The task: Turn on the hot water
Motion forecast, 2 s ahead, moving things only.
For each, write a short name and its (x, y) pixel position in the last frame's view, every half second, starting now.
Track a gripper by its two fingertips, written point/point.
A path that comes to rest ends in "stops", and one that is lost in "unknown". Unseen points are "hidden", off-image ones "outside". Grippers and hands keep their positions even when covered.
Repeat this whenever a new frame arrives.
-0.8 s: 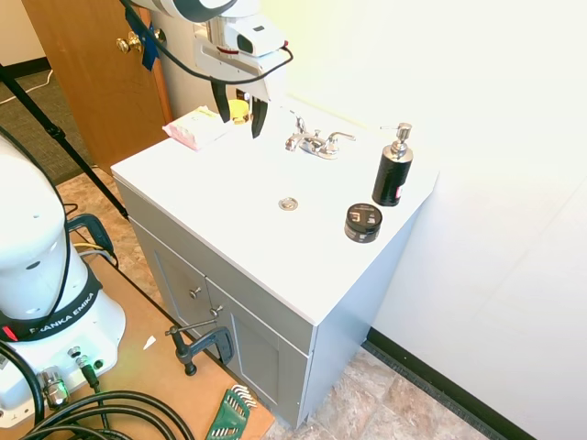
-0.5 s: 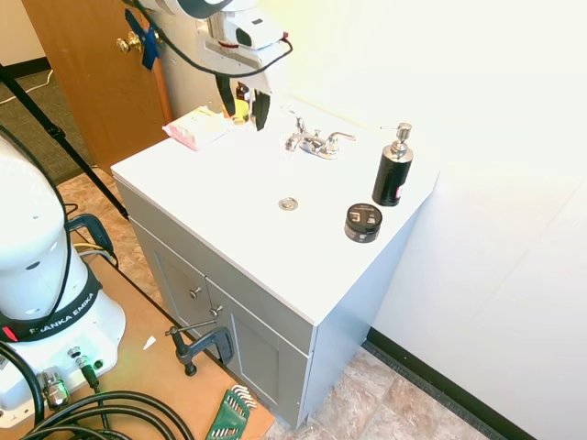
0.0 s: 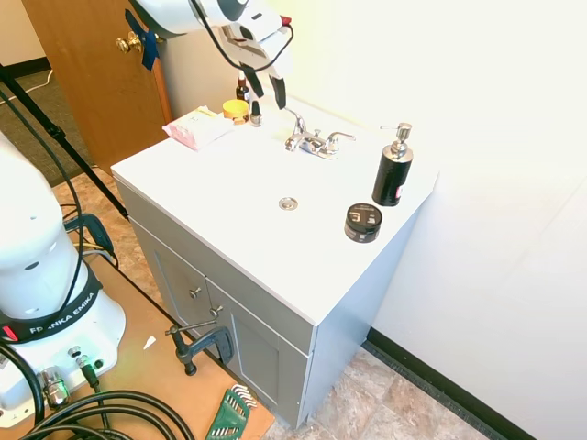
gripper: (287, 103)/(267, 92) (302, 100)/(284, 93) (308, 113)/(291, 105) (302, 125)/(286, 116) (308, 131)/(291, 123)

